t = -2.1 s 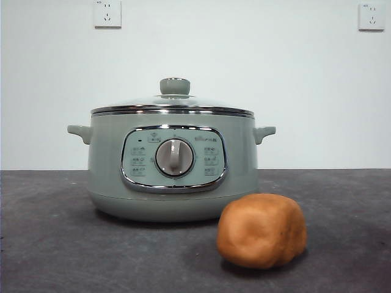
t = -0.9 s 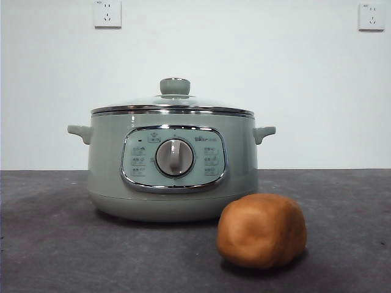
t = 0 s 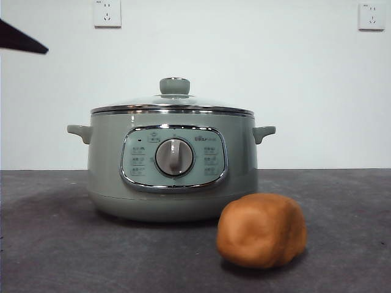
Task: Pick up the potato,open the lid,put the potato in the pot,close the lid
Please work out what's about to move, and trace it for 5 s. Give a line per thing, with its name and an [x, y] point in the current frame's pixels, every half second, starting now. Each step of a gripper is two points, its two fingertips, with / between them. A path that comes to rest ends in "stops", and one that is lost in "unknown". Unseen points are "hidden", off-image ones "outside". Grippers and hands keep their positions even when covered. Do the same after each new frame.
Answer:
orange-brown potato: [261, 231] [261, 231] [261, 231] [261, 231] [265, 187] [279, 84] [341, 9] [347, 0] [347, 0] [330, 0] [236, 45]
glass lid with green knob: [173, 101] [173, 101] [173, 101] [173, 101] [173, 101] [173, 101] [173, 101] [173, 101] [173, 101] [167, 84] [114, 44]
left gripper: [48, 51]/[79, 0] [68, 70]/[102, 0] [72, 74]/[106, 7] [73, 75]/[107, 6] [71, 70]/[106, 7] [77, 56]/[114, 8] [129, 68]/[170, 48] [160, 94]/[200, 83] [165, 91]/[192, 89] [158, 67]/[186, 66] [107, 25]/[135, 25]
right gripper: outside [292, 76]/[371, 138] [242, 168]/[347, 217] [220, 208]/[321, 253] [226, 185]/[315, 220] [240, 97]/[307, 114] [291, 15]/[356, 27] [302, 0]/[349, 13] [302, 0]/[349, 13] [288, 0]/[345, 4] [202, 50]/[253, 58]

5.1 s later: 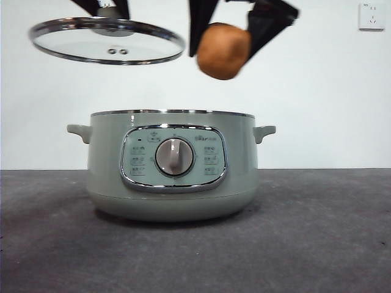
orange-brown potato: [224, 51] [174, 120] hidden hidden hidden hidden hidden hidden hidden hidden hidden
glass lid with green knob: [107, 38] [52, 45] [44, 45] [88, 41] [136, 52] [159, 81] [168, 95] [173, 101] stops
left gripper: [101, 20]/[129, 20] [44, 28]/[71, 30] [36, 28]/[63, 29] [83, 19]/[110, 20] [131, 32]/[159, 32] [156, 62]/[182, 63] [164, 80]/[189, 80] [166, 90]/[192, 91] [166, 92]/[192, 92] [154, 66]/[196, 51] outside
right gripper: [191, 56]/[241, 65] [152, 125]/[191, 131] [146, 133]/[201, 139] outside outside outside outside outside outside outside outside

